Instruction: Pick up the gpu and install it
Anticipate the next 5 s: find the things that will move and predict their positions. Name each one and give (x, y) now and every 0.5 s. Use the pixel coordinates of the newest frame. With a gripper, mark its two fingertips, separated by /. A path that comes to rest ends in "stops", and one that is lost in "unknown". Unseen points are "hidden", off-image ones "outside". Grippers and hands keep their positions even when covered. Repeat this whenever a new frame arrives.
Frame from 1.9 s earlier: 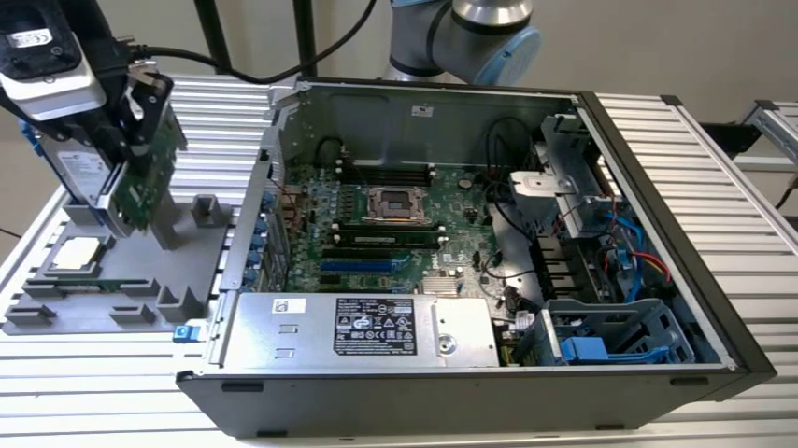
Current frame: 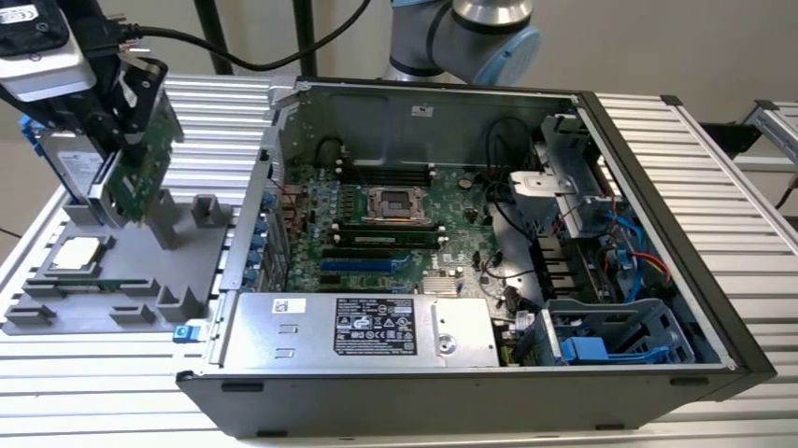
green graphics card: (136, 158) (134, 155) (132, 152) (131, 149) (130, 147) (129, 146) (128, 145) (127, 143) (126, 141) stops
gripper: (125, 159)/(125, 159) (123, 156)/(123, 156) (122, 154)/(122, 154) (120, 151)/(120, 151) (119, 148)/(119, 148) (118, 146)/(118, 146) (117, 145)/(117, 145) (116, 142)/(116, 142) (114, 139)/(114, 139) stops

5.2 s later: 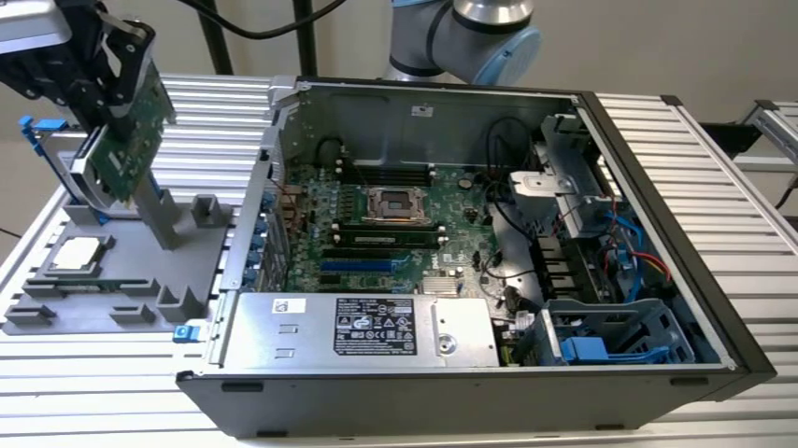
green graphics card: (123, 137) (123, 136) (121, 133) (118, 129) (115, 125) (113, 122) (113, 120) (114, 119) (119, 119) (123, 119) (125, 119)
gripper: (112, 135)/(112, 135) (112, 134)/(112, 134) (110, 131)/(110, 131) (108, 127)/(108, 127) (106, 123)/(106, 123) (104, 119)/(104, 119) (102, 116)/(102, 116) (103, 116)/(103, 116) (109, 116)/(109, 116) stops

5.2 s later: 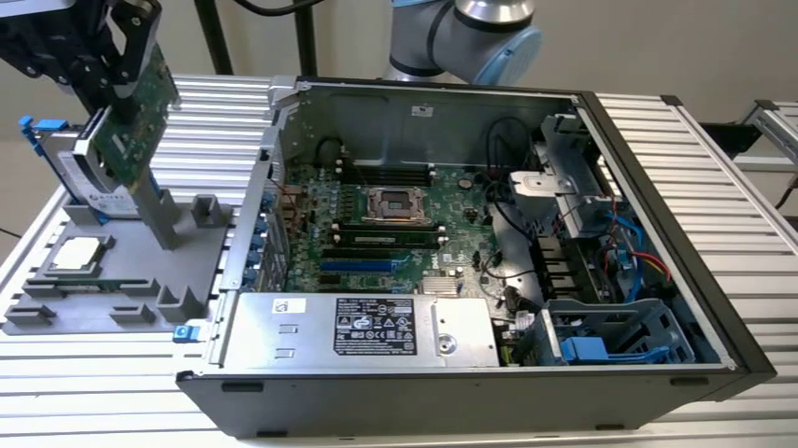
green graphics card: (126, 119) (133, 120) (141, 121) (148, 122) (155, 123) (161, 123) (168, 124) (175, 124) (182, 125) (189, 126) (197, 126)
gripper: (116, 117)/(116, 117) (123, 117)/(123, 117) (132, 117)/(132, 117) (140, 117)/(140, 117) (148, 117)/(148, 117) (154, 117)/(154, 117) (161, 118)/(161, 118) (168, 118)/(168, 118) (176, 118)/(176, 118) (184, 118)/(184, 118) (191, 118)/(191, 118)

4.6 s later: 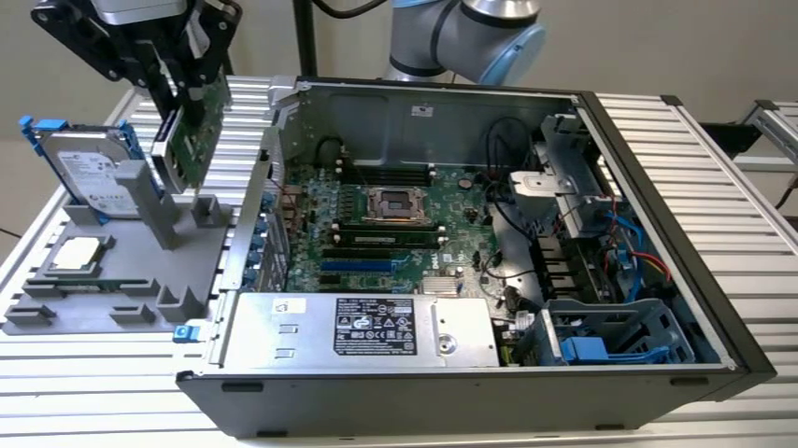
green graphics card: (191, 126) (198, 126) (204, 127) (211, 127) (219, 127) (225, 128) (231, 128) (237, 129) (243, 129) (248, 129) (252, 129)
gripper: (185, 118)/(185, 118) (193, 118)/(193, 118) (200, 119)/(200, 119) (207, 119)/(207, 119) (214, 119)/(214, 119) (221, 119)/(221, 119) (228, 119)/(228, 119) (234, 119)/(234, 119) (239, 120)/(239, 120) (245, 120)/(245, 120) (250, 120)/(250, 120)

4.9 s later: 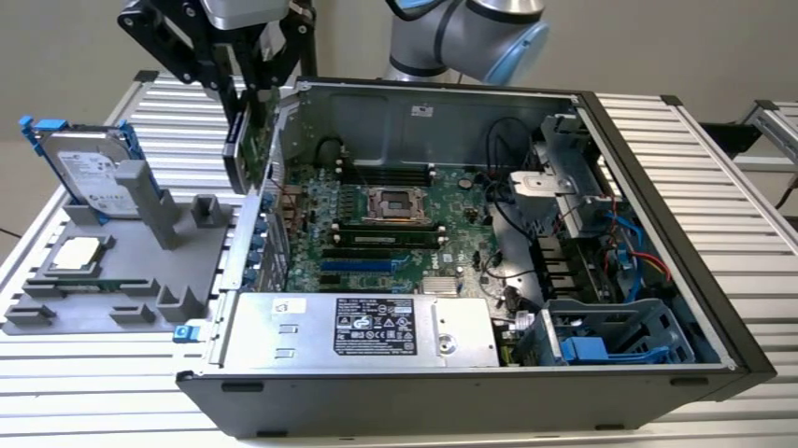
green graphics card: (251, 129) (256, 129) (261, 130) (266, 131) (273, 131) (280, 131) (287, 132) (293, 132) (300, 132) (307, 132) (313, 133)
gripper: (249, 120)/(249, 120) (254, 120)/(254, 120) (260, 120)/(260, 120) (266, 120)/(266, 120) (272, 120)/(272, 120) (279, 120)/(279, 120) (287, 121)/(287, 121) (294, 121)/(294, 121) (301, 121)/(301, 121) (308, 121)/(308, 121) (315, 121)/(315, 121)

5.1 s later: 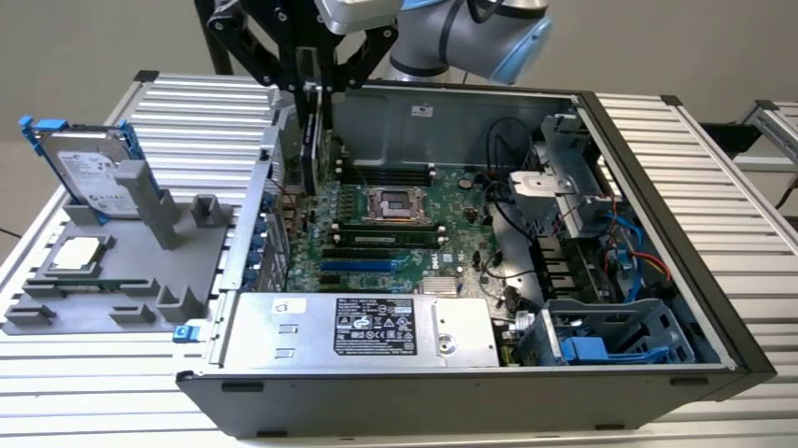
green graphics card: (314, 133) (321, 133) (328, 133) (334, 134) (341, 134) (347, 134) (353, 134) (359, 135) (365, 136) (372, 136) (378, 136)
gripper: (316, 121)/(316, 121) (322, 121)/(322, 121) (329, 122)/(329, 122) (336, 122)/(336, 122) (342, 122)/(342, 122) (348, 122)/(348, 122) (354, 122)/(354, 122) (360, 122)/(360, 122) (365, 122)/(365, 122) (371, 122)/(371, 122) (376, 123)/(376, 123)

